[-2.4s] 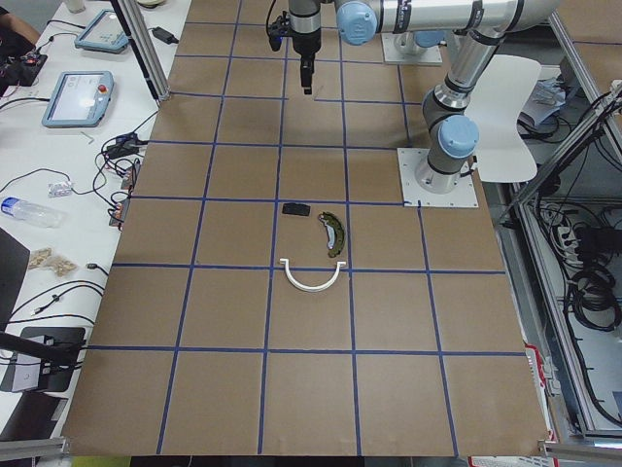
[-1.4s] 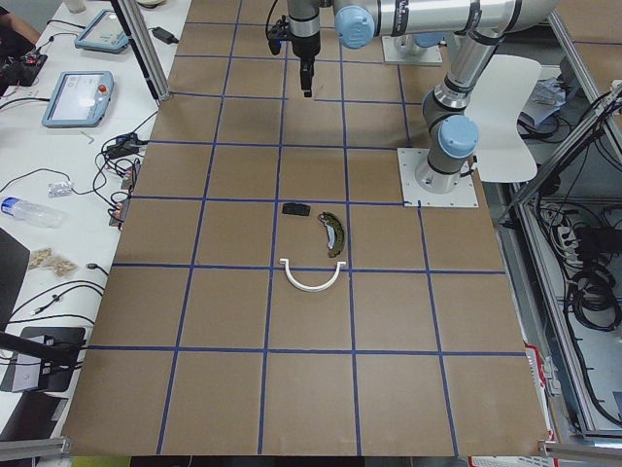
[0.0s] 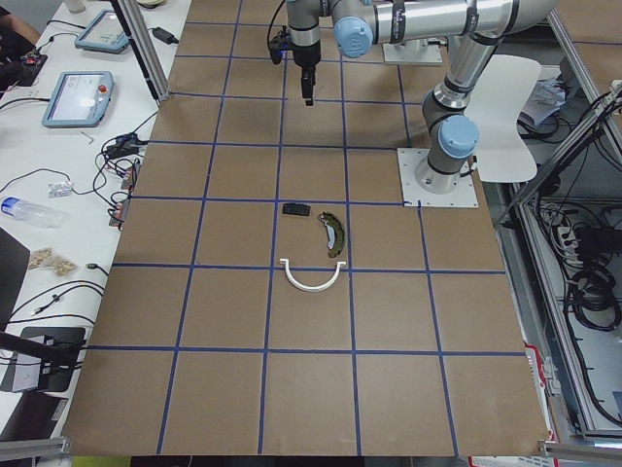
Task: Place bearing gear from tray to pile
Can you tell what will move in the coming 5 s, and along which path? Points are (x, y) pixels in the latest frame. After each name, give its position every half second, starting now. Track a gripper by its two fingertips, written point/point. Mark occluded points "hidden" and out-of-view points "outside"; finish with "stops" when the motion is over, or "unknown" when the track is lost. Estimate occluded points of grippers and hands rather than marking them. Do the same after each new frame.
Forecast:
robot's right gripper: outside outside outside outside outside outside outside outside outside outside (290, 1)/outside

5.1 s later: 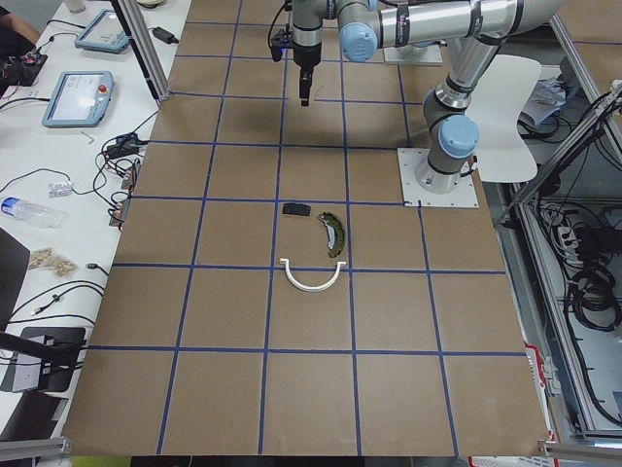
robot's left gripper: (305, 107)/(308, 88) (304, 100)/(307, 81) (306, 105)/(309, 86) (306, 113)/(308, 94) (303, 107)/(308, 90) (302, 107)/(305, 90) (304, 110)/(307, 95) (306, 113)/(309, 101) (308, 114)/(310, 105) (308, 112)/(310, 108) (301, 111)/(302, 107)
robot's right gripper: (291, 12)/(290, 8) (302, 69)/(302, 65) (310, 96)/(310, 90) (300, 61)/(299, 46) outside outside outside outside outside stops

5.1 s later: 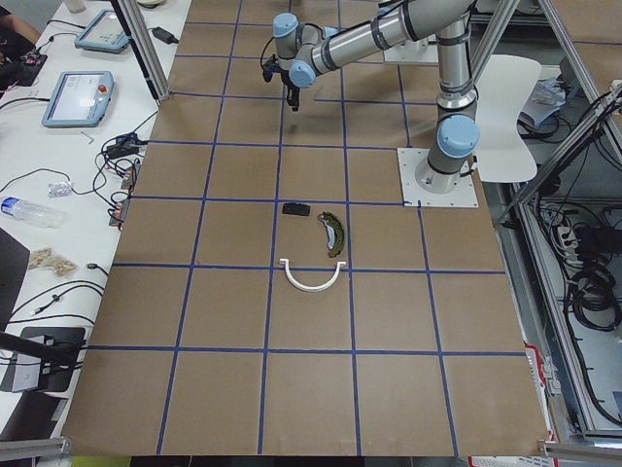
small black bearing gear: (295, 108) (279, 133) (282, 176) (287, 199) (292, 215) (296, 227) stops
small black bearing gear: hidden hidden hidden hidden hidden (303, 78) (304, 90) (305, 100) (305, 106) (306, 112) (306, 113)
robot's left gripper: (296, 112)/(297, 108) (279, 133)/(280, 129) (283, 181)/(285, 176) (292, 219)/(294, 213) (295, 228)/(296, 222) (297, 229)/(298, 222) (290, 230)/(294, 211) (276, 198)/(280, 177) (276, 143)/(278, 124) (293, 113)/(295, 96) (302, 117)/(304, 100)
robot's right gripper: outside outside outside outside (295, 41)/(295, 37) (308, 92)/(307, 88) (310, 110)/(310, 106) (300, 82)/(297, 69) (291, 20)/(290, 5) outside outside

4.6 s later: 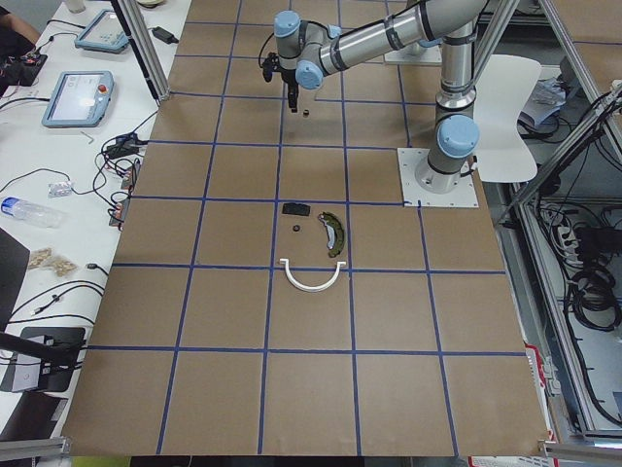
small black bearing gear: (306, 113) (306, 113) (306, 113) (304, 113) (302, 113) (300, 113) (281, 122) (280, 166) (281, 213) (283, 229) (285, 233)
robot's left gripper: (295, 113)/(296, 95) (303, 118)/(304, 101) (305, 119)/(307, 106) (307, 120)/(308, 110) (307, 118)/(308, 112) (301, 115)/(301, 111) (281, 124)/(282, 119) (278, 173)/(279, 168) (288, 217)/(289, 211) (291, 234)/(292, 228) (292, 236)/(294, 230)

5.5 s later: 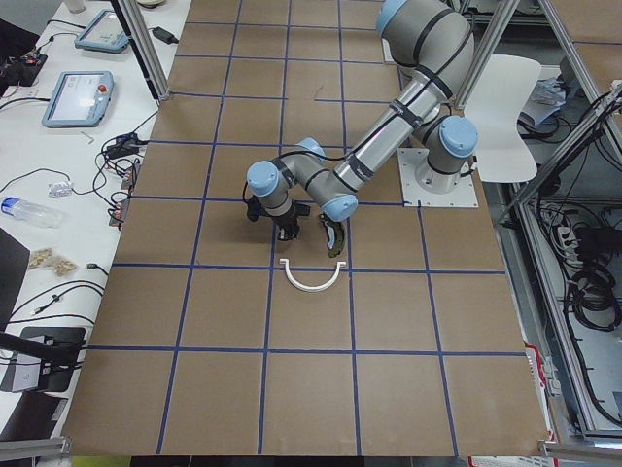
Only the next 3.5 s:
robot's left gripper: (295, 236)/(297, 229) (295, 236)/(297, 229) (294, 242)/(298, 225) (282, 226)/(287, 204) (270, 166)/(272, 142) (275, 102)/(281, 81) (291, 79)/(299, 60) (301, 83)/(308, 63)

